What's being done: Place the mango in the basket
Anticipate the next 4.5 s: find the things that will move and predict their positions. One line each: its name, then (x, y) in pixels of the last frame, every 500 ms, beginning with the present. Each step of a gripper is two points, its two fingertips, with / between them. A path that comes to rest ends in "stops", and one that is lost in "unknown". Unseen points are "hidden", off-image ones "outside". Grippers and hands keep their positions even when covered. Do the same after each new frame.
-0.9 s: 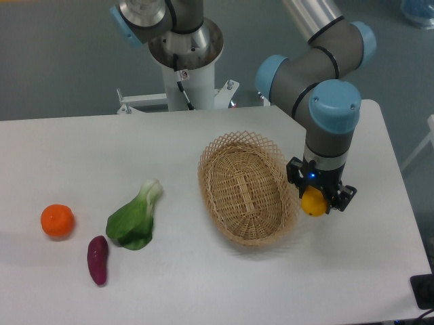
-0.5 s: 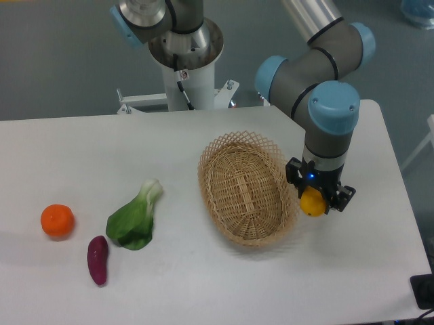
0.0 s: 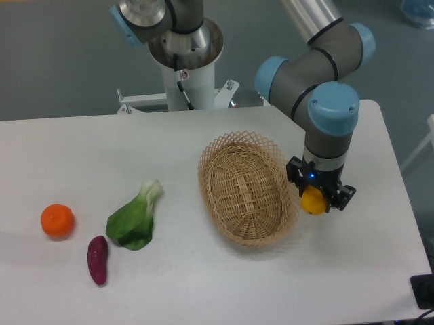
yellow mango: (322, 190) (304, 185) (281, 178) (258, 173) (248, 171) stops
gripper: (328, 209)/(304, 195) (317, 206)/(294, 193) (287, 197)/(266, 182) (255, 186)/(236, 171) (256, 188)/(231, 167) (264, 194)/(235, 175) (287, 194)/(255, 178) (312, 202)/(277, 186) (331, 217)/(294, 199) (342, 212)/(305, 190)

